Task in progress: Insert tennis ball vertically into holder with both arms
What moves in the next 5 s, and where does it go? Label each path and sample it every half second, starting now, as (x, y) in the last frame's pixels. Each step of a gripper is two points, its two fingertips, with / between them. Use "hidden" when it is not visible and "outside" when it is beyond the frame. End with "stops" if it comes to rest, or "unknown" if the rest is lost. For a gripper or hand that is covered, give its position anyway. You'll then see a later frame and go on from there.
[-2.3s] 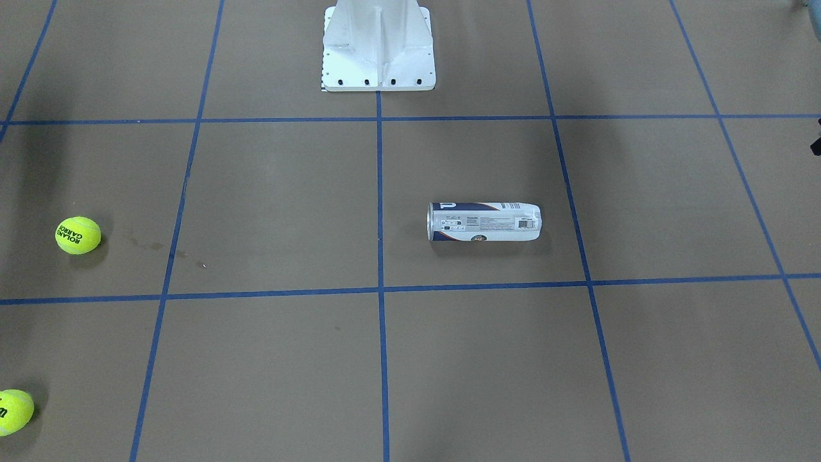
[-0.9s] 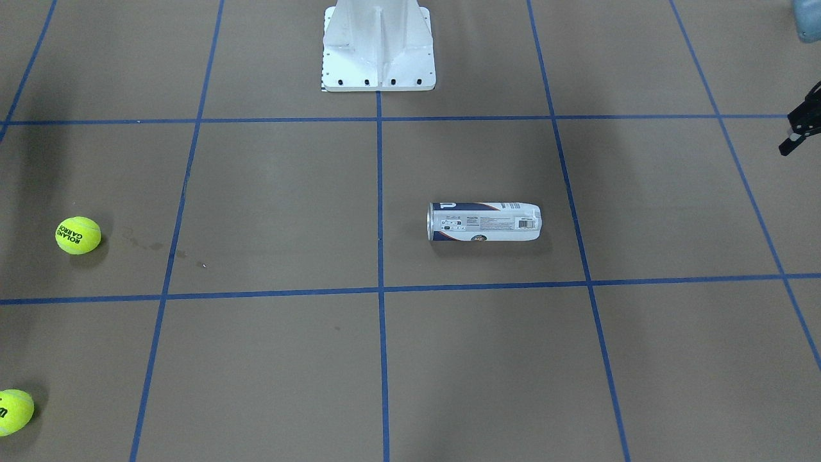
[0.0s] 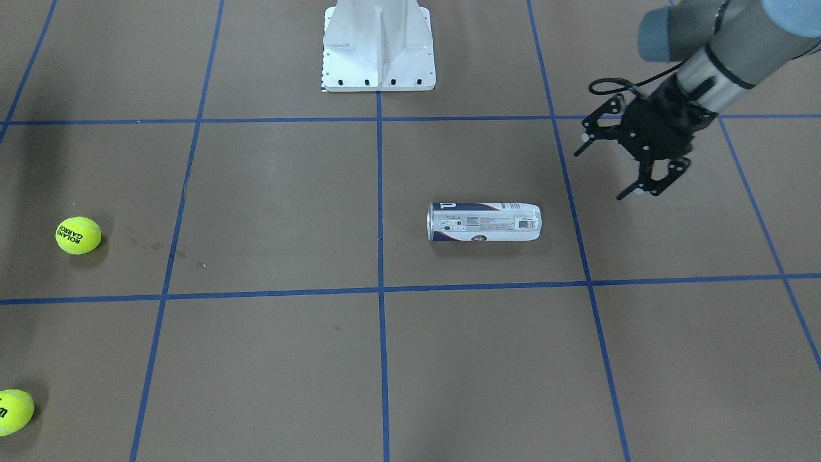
tennis ball can: (484, 222) (484, 222) (484, 222) (484, 222) (484, 222) (484, 222) (484, 222) (484, 222) (465, 225) (444, 228) (415, 218)
robot's left gripper: (617, 197)/(579, 158) (504, 220)/(477, 178) (471, 233)/(454, 192) (442, 227)/(430, 189) (433, 231)/(429, 195) (436, 238)/(433, 203) (434, 241)/(431, 206) (434, 241)/(431, 208) (432, 239)/(429, 210) (403, 238)/(399, 209) (374, 234)/(361, 203)

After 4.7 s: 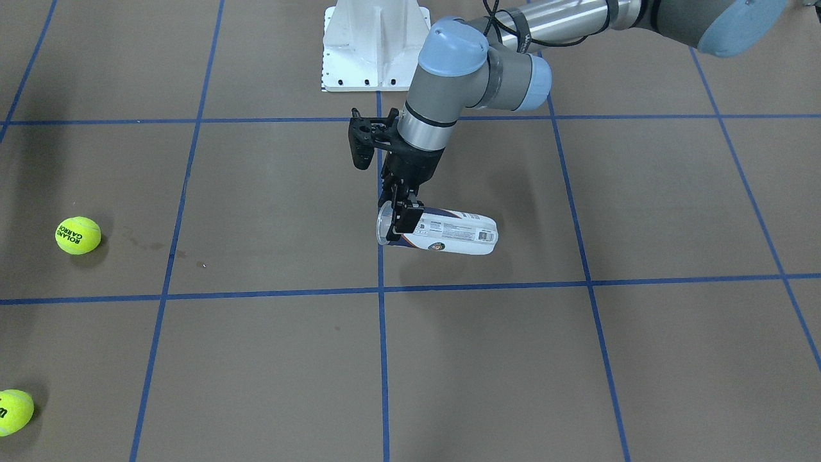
tennis ball can: (436, 230) (401, 211) (366, 193) (351, 182) (360, 181) (368, 179) (369, 176) stops
robot's left gripper: (393, 238)/(386, 209) (361, 225)/(344, 193) (348, 200)/(328, 161) (361, 181)/(343, 139) (377, 179)/(359, 139) (382, 175)/(364, 138) (378, 167)/(363, 132) stops
robot's right gripper: outside outside outside outside outside outside outside outside outside (65, 208)/(14, 220) (87, 216)/(37, 228)

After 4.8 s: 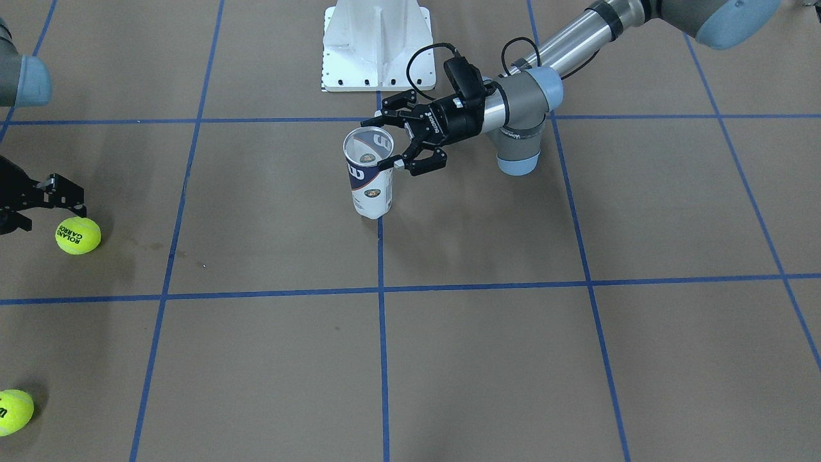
yellow tennis ball: (78, 235) (78, 235) (78, 235) (78, 235) (85, 234) (97, 233) (109, 232) (175, 199) (251, 170) (328, 141) (362, 131)
robot's left gripper: (377, 164)/(362, 130) (377, 164)/(363, 130) (379, 165)/(364, 131) (379, 166)/(365, 131) (384, 168)/(369, 133) (388, 169)/(372, 134) stops
robot's right gripper: (83, 213)/(32, 225) (94, 222)/(44, 234) (101, 227)/(52, 239) (100, 228)/(57, 238) (101, 230)/(66, 238) (115, 230)/(80, 239) (128, 226)/(93, 235) (195, 196)/(160, 203) (271, 150)/(235, 157) (353, 126)/(316, 132) (393, 130)/(356, 136)

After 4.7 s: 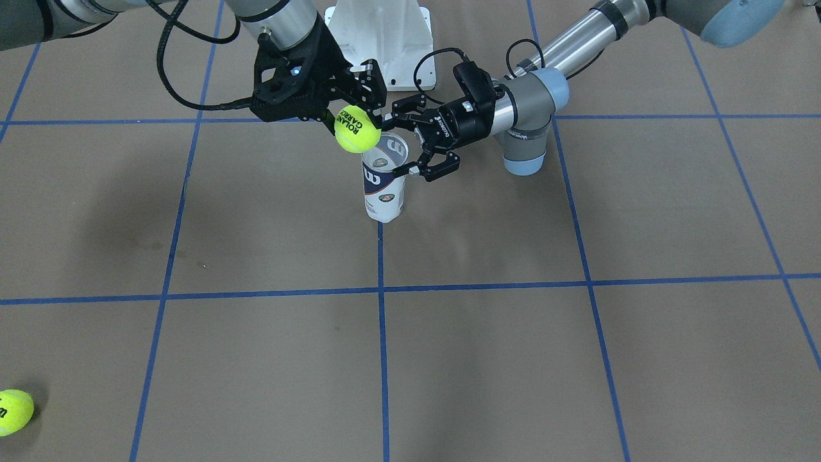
yellow tennis ball: (358, 130) (365, 132) (373, 135) (380, 137) (381, 163) (380, 193) (380, 205) stops
robot's right gripper: (377, 127)/(339, 133) (396, 133)/(359, 138) (398, 136)/(360, 141) (400, 135)/(362, 141) (406, 131)/(354, 139) (405, 130)/(353, 137) (337, 156)/(285, 160) (170, 259)/(110, 263) (43, 360)/outside (12, 401)/outside (21, 409)/outside

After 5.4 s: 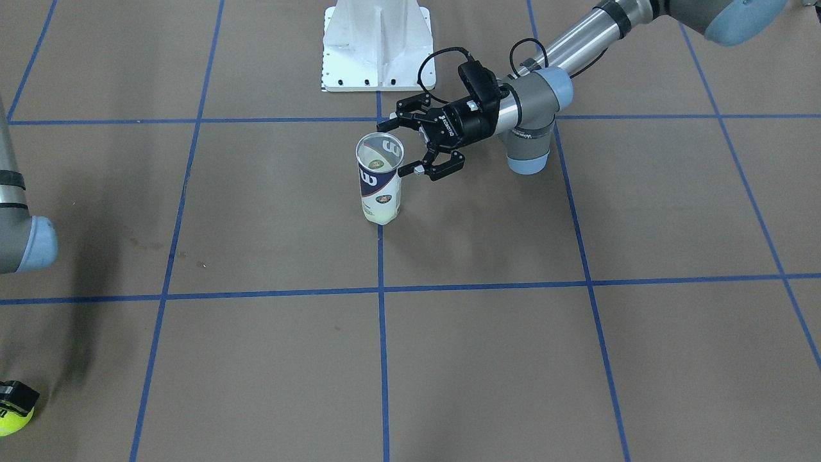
yellow tennis ball: (9, 412) (7, 413) (11, 406) (37, 368) (129, 269) (185, 228) (240, 187) (290, 157) (333, 140) (369, 127) (373, 131)
robot's right gripper: (25, 409)/outside (26, 408)/outside (26, 413)/outside (57, 370)/(15, 362) (155, 264)/(118, 257) (223, 204)/(188, 198) (266, 181)/(231, 175) (314, 145)/(279, 143) (363, 124)/(328, 123) (390, 124)/(356, 123) (394, 131)/(359, 130)

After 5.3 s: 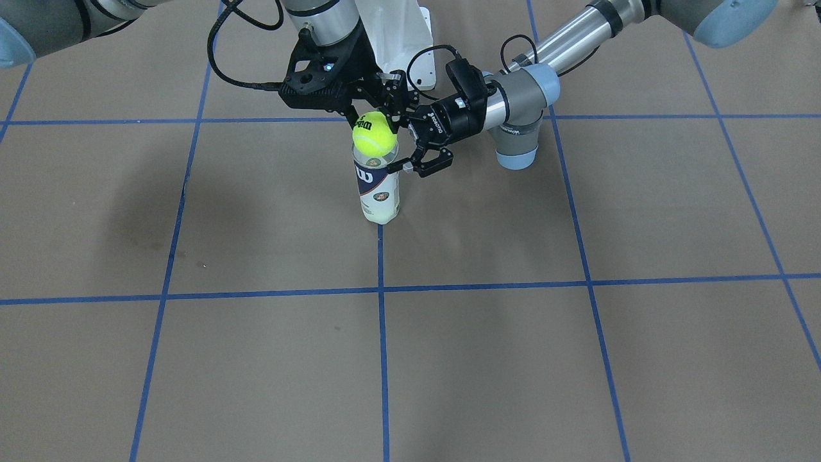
yellow tennis ball: (375, 133) (375, 150) (376, 166) (377, 180) stops
robot's left gripper: (386, 168)/(368, 130) (387, 168)/(368, 130) (387, 168)/(368, 130) (389, 167)/(369, 127) (421, 159)/(396, 117) (560, 216)/(508, 185) (656, 275)/(588, 262) (733, 324)/(660, 323) (769, 330)/(699, 322) (763, 271)/(709, 269) (781, 200)/(741, 204)
robot's right gripper: (394, 132)/(360, 130) (401, 128)/(351, 126) (396, 126)/(345, 124) (306, 155)/(253, 153) (220, 194)/(165, 191) (166, 228)/(107, 224) (97, 268)/(32, 265) (73, 298)/(9, 298) (67, 309)/(4, 309) (47, 311)/outside outside

